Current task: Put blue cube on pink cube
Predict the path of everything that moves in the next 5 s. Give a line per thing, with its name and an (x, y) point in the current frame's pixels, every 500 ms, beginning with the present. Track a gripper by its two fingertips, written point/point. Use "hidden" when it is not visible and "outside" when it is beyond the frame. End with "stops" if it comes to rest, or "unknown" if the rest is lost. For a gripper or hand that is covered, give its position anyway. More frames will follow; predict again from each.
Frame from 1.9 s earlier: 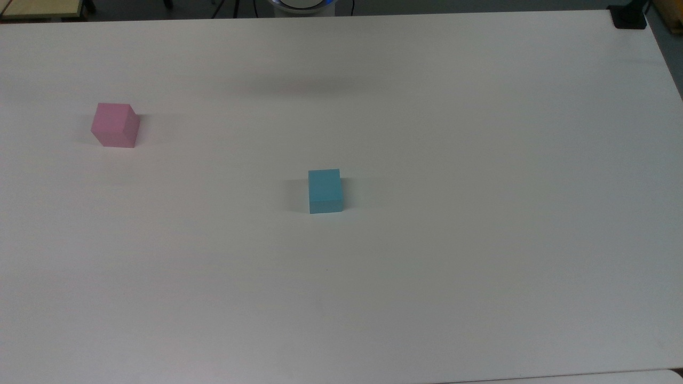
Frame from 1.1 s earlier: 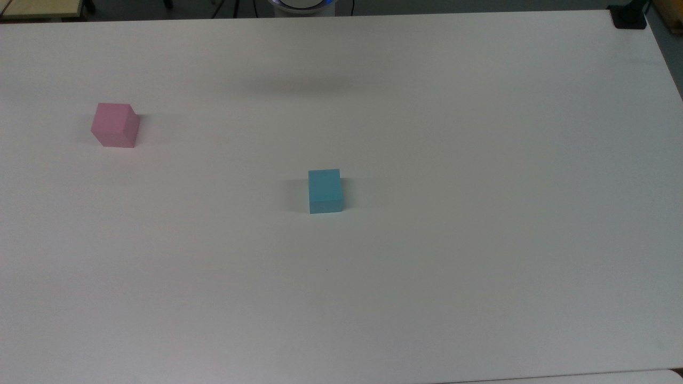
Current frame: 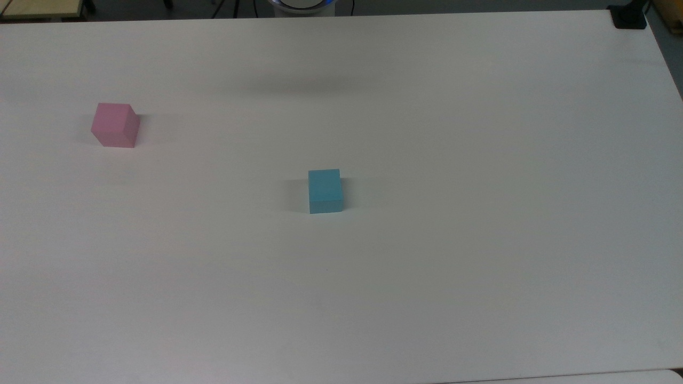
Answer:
black robot gripper: outside outside outside outside outside (180, 9)/(248, 1) (207, 44)/(272, 37) (256, 100)/(317, 95) (291, 147)/(347, 145) (297, 170)/(350, 171) (301, 178)/(352, 180)

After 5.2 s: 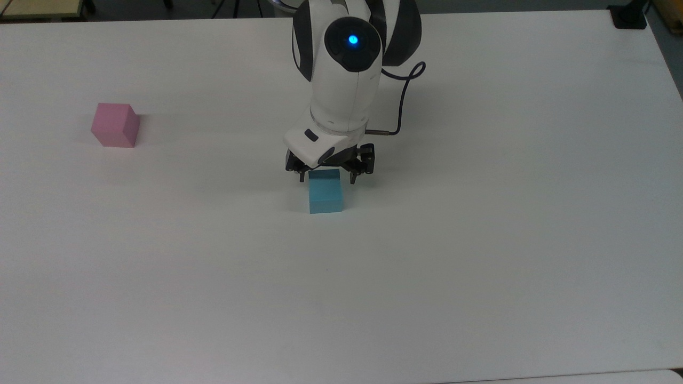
blue cube: (326, 191) (324, 192) (291, 163) (238, 93) (171, 45) (115, 54) (87, 79) (88, 97) (91, 98) (97, 99) (102, 101)
black robot gripper: (302, 181)/(352, 183) (307, 186)/(341, 187) (274, 154)/(310, 158) (220, 82)/(259, 88) (151, 31)/(192, 39) (96, 40)/(136, 49) (70, 64)/(107, 74) (71, 84)/(106, 93) (74, 86)/(109, 94) (76, 87)/(115, 95) (66, 77)/(117, 83)

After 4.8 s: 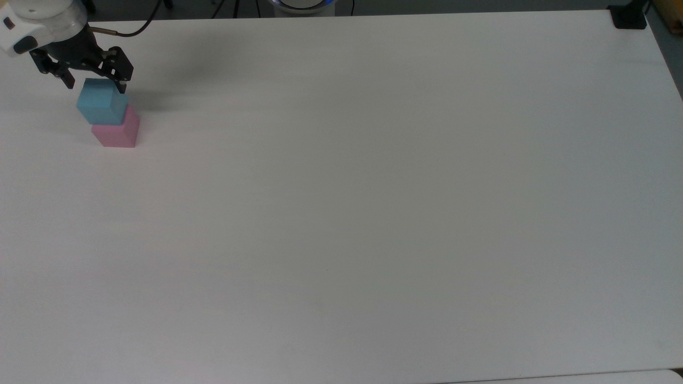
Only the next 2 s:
black robot gripper: (72, 87)/(123, 92) (54, 54)/(106, 64) outside outside outside

